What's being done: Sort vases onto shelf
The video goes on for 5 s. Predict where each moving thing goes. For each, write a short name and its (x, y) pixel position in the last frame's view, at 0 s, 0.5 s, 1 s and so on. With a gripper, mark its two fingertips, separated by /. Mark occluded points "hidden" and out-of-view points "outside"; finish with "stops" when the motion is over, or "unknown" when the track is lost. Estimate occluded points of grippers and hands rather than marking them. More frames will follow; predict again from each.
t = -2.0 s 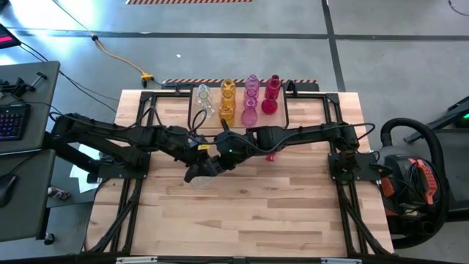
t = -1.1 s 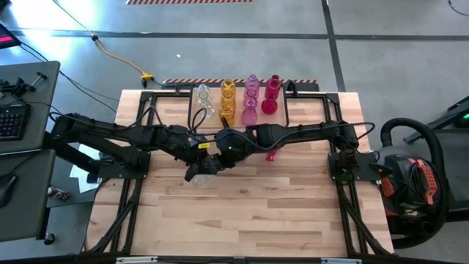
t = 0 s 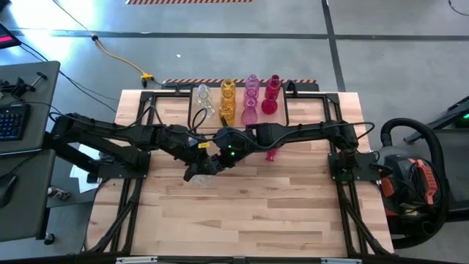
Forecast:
clear ribbed glass vase: (203, 175) (190, 225) (187, 248) (194, 255) (198, 257) stops
robot's left gripper: (215, 171)/(214, 178) (208, 178)/(208, 182) (207, 177)/(207, 178) (197, 179)/(197, 180) (207, 158)/(207, 159) (209, 165)/(209, 166) (205, 168)/(205, 169) (205, 168)/(205, 169) (205, 168)/(205, 169) (205, 168)/(205, 169) (183, 159)/(183, 160)
robot's right gripper: (209, 166)/(212, 165) (209, 161)/(211, 160) (218, 165)/(221, 164) (234, 166)/(237, 164) (235, 162)/(237, 160) (246, 162)/(248, 160) (258, 183)/(261, 181) (268, 179)/(270, 179) (273, 160)/(274, 161) (277, 162)/(278, 162) (277, 161)/(279, 161)

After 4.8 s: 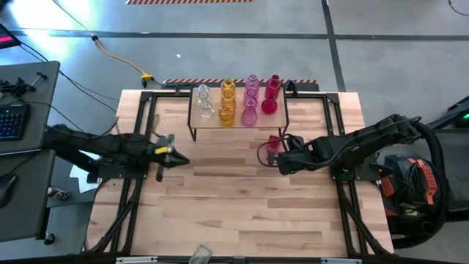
robot's right gripper: (277, 162)/(279, 162) (277, 158)/(278, 158) (277, 157)/(278, 157) (277, 152)/(278, 152) (278, 152)/(279, 153) (267, 156)/(271, 157) (265, 155)/(275, 158) (265, 156)/(276, 159) (263, 156)/(273, 159) stops

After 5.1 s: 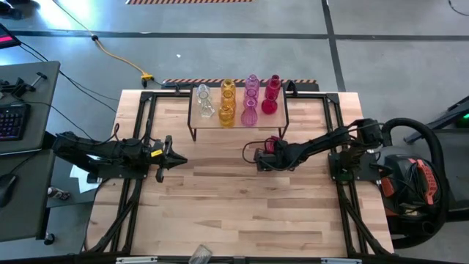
red square glass vase: (273, 148) (273, 152) (274, 156) (274, 158) (278, 146) (279, 133) (277, 121) (276, 114) stops
robot's right gripper: (265, 159)/(271, 161) (267, 161)/(272, 163) (272, 163)/(278, 164) (272, 164)/(278, 166) (277, 151)/(283, 152) (279, 135)/(285, 136) (274, 118)/(280, 119) (272, 116)/(279, 117) (272, 114)/(278, 115) (270, 112)/(277, 114) (269, 110)/(278, 112)

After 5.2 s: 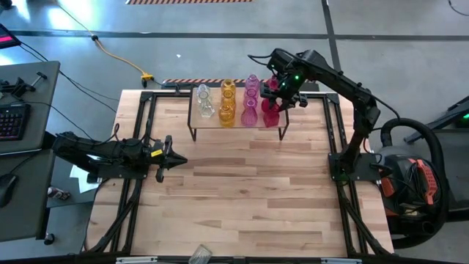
robot's right gripper: (269, 109)/(277, 111) (268, 109)/(277, 111) (268, 108)/(279, 110) (269, 102)/(281, 104) (278, 115)/(289, 112) (268, 133)/(276, 128) (267, 140)/(273, 133) (268, 135)/(275, 127) (265, 133)/(272, 125) (263, 130)/(270, 123) (262, 129)/(270, 122)

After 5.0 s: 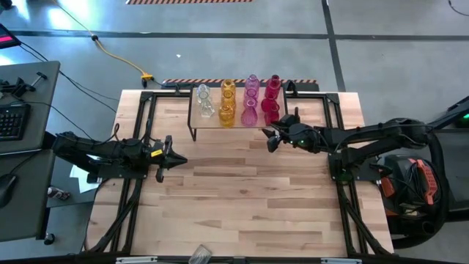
robot's right gripper: (262, 129)/(270, 122) (259, 139)/(266, 132) (259, 159)/(263, 152) (254, 180)/(256, 172) (242, 188)/(244, 180) (247, 186)/(246, 174) (300, 152)/(296, 140) (304, 156)/(301, 145) (305, 158)/(301, 147) (300, 162)/(297, 152) (298, 164)/(295, 155)

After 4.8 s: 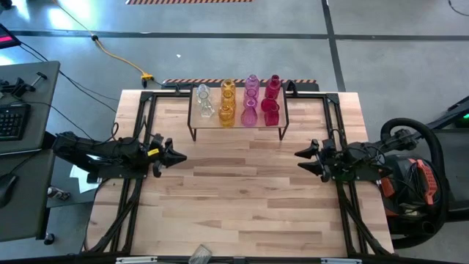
robot's left gripper: (187, 159)/(187, 159) (180, 167)/(180, 168) (177, 160)/(176, 161) (177, 170)/(178, 170) (179, 200)/(179, 201) (185, 224)/(185, 224) (188, 232)/(193, 240) (194, 238)/(202, 253) (194, 243)/(204, 260) stops

